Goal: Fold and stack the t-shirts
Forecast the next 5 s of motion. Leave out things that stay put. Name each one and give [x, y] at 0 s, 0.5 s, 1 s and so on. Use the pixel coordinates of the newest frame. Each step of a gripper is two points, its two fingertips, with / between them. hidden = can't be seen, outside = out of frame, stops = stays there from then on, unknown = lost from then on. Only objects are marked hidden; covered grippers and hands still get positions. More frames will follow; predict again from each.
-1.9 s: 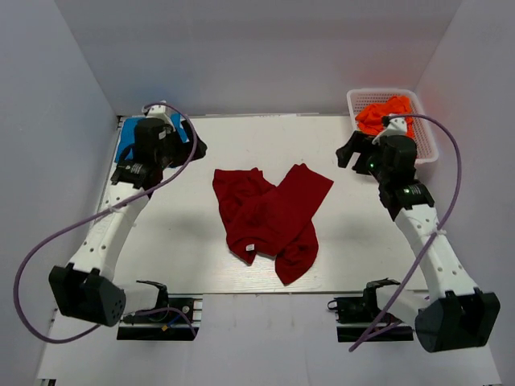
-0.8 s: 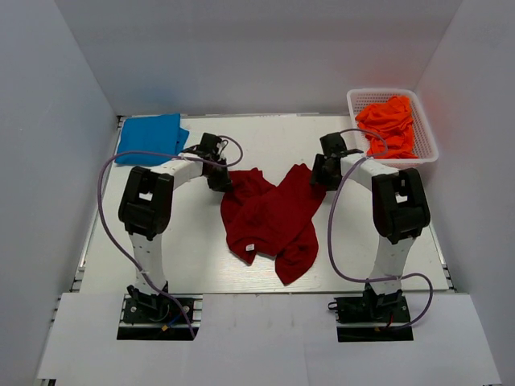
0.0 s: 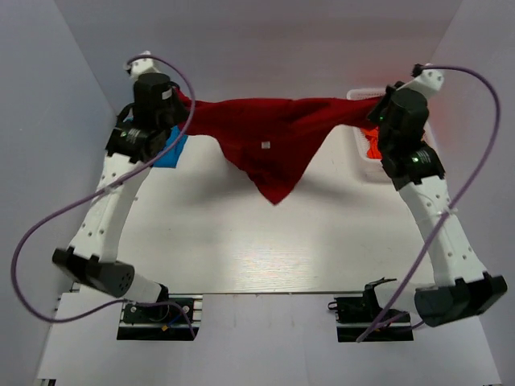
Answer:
dark red t-shirt: [272, 135] [262, 128] [268, 118] [274, 108] [268, 140] [259, 183] [257, 200] [257, 204] [258, 208] [258, 213] [258, 213]
robot's left gripper: [180, 104]/[180, 104] [107, 98]/[107, 98] [131, 86]/[131, 86] [170, 79]/[170, 79] [181, 134]/[181, 134] [189, 236]/[212, 224] [202, 171]/[225, 163] [193, 205]/[214, 196] [212, 245]/[237, 237] [196, 210]/[221, 202] [197, 248]/[222, 239]
robot's right gripper: [383, 98]/[383, 98] [455, 69]/[455, 69] [428, 67]/[428, 67] [398, 57]/[398, 57] [382, 113]/[382, 113] [357, 199]/[381, 213] [314, 222]/[337, 229] [318, 211]/[340, 219] [300, 150]/[321, 151] [302, 177]/[326, 177] [300, 232]/[322, 233]

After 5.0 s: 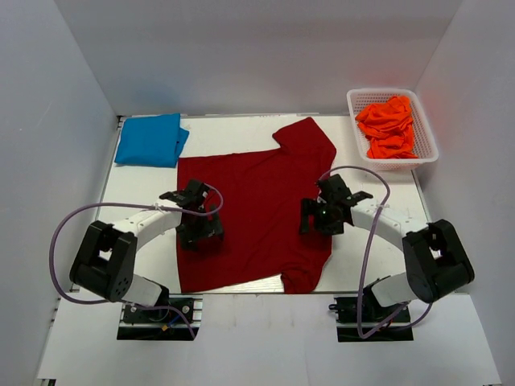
dark red t-shirt: [258, 213] [264, 221] [264, 221] [264, 221] [256, 220] [248, 223] [243, 224] [243, 224] [255, 220] [262, 216] [262, 216]
robot's left gripper: [197, 248]/[222, 239] [197, 267]/[222, 258] [185, 190]/[209, 179] [190, 202]/[213, 192] [188, 204]/[211, 193] [177, 212]/[201, 201] [185, 214]/[208, 202] [193, 216]/[215, 205] [184, 213]/[205, 202] [183, 205]/[204, 195] [179, 188]/[202, 177]
robot's right gripper: [300, 232]/[322, 234] [315, 255]/[339, 260] [316, 191]/[341, 196] [336, 226]/[343, 228] [309, 198]/[309, 198] [231, 212]/[244, 210] [265, 209]/[280, 209] [266, 206]/[266, 206] [350, 216]/[350, 216] [388, 214]/[411, 224] [331, 178]/[355, 183]

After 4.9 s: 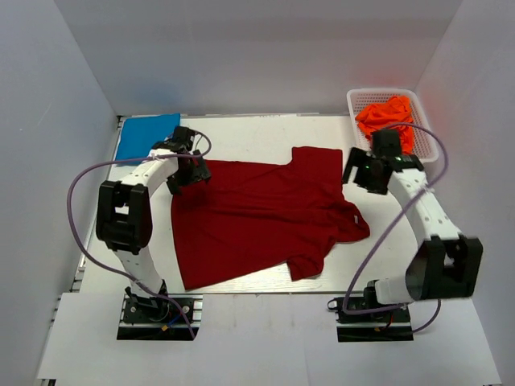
dark red t-shirt: [262, 216] [262, 216] [262, 216] [262, 216] [262, 216] [262, 214] [263, 209] [262, 160] [264, 129] [278, 159] [274, 203]
robot's left gripper: [182, 193]/[204, 183] [175, 165]/[196, 154] [185, 168]/[190, 165] [187, 166]/[187, 166] [187, 168]/[187, 168] [187, 168]/[187, 168] [185, 157]/[185, 157] [155, 103]/[155, 103] [107, 58]/[107, 58] [78, 84]/[78, 84] [69, 102]/[69, 102]
robot's right gripper: [343, 182]/[367, 189] [320, 145]/[343, 150] [320, 137]/[341, 142] [320, 148]/[341, 153] [326, 149]/[347, 154] [328, 153]/[332, 154] [330, 144]/[330, 144] [380, 76]/[380, 76] [440, 57]/[440, 57] outside outside

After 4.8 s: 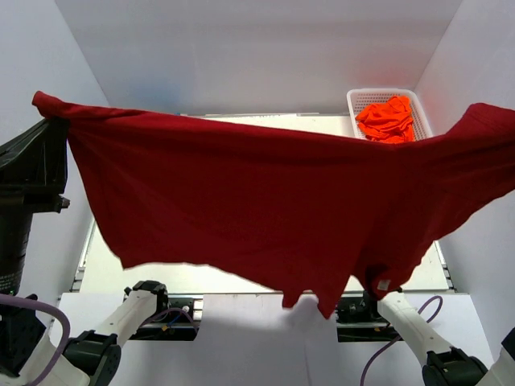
dark red t-shirt: [278, 197] [266, 218] [260, 225] [264, 226] [263, 226] [262, 226] [264, 215] [268, 195] [270, 187] stops
robot's left gripper: [58, 107]/[58, 107] [125, 99]/[125, 99] [172, 138]/[172, 138] [186, 133]/[186, 133] [185, 116]/[207, 109] [190, 139]/[212, 133] [192, 173]/[214, 168] [193, 166]/[214, 158] [197, 166]/[218, 157] [163, 225]/[183, 208] [172, 237]/[173, 236]
robot's right gripper: outside [455, 102]/[455, 102] [382, 145]/[382, 145] [363, 143]/[363, 143] [336, 117]/[359, 123] [320, 142]/[345, 146] [316, 190]/[338, 195] [307, 150]/[328, 154] [306, 139]/[328, 139] [314, 194]/[338, 199] [320, 238]/[345, 248]

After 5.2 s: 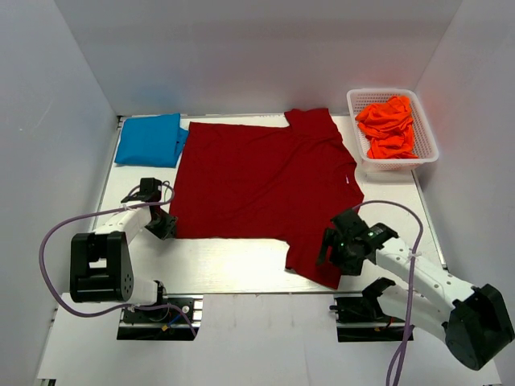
dark red t-shirt: [270, 187] [269, 185] [268, 181] [268, 172] [269, 163] [269, 162] [269, 168] [268, 185] [268, 208] [267, 220] [267, 221]
robot's left gripper: [174, 235]/[174, 235] [174, 234]/[174, 234] [172, 214]/[172, 214] [175, 180]/[175, 180] [173, 175]/[187, 158] [184, 164]/[202, 149] [189, 187]/[208, 173] [174, 248]/[195, 233] [158, 190]/[178, 174] [174, 182]/[174, 182] [174, 182]/[174, 182]
robot's right gripper: [317, 264]/[339, 272] [326, 281]/[326, 281] [314, 231]/[314, 231] [333, 177]/[333, 177] [327, 142]/[350, 145] [315, 163]/[338, 167] [323, 191]/[345, 198] [328, 238]/[349, 248] [329, 171]/[352, 179] [327, 145]/[350, 149] [306, 143]/[326, 146]

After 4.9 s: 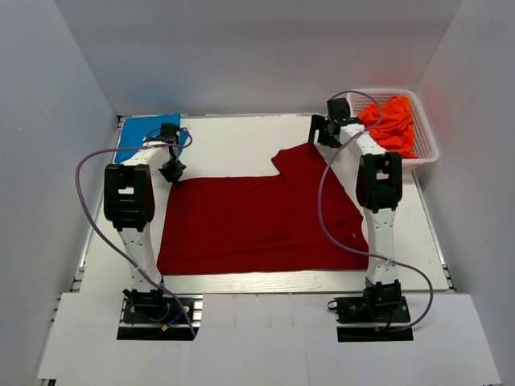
dark red t-shirt: [267, 220] [267, 221] [267, 226] [266, 237] [265, 239] [264, 239] [264, 213] [279, 197] [288, 197] stops
robot's left gripper: [174, 182]/[174, 182] [174, 183]/[174, 183] [169, 192]/[169, 192] [160, 218]/[160, 218] [144, 242]/[165, 225] [175, 235]/[196, 220] [198, 265]/[221, 252] [248, 261]/[273, 258] [254, 261]/[279, 264] [284, 277]/[302, 288] [284, 271]/[290, 275]
robot's right gripper: [310, 143]/[330, 146] [306, 147]/[306, 147] [321, 152]/[321, 152] [341, 208]/[341, 208] [326, 241]/[348, 248] [312, 230]/[333, 241] [289, 180]/[309, 190] [263, 133]/[279, 136] [305, 138]/[328, 145] [340, 234]/[363, 248] [336, 254]/[356, 269]

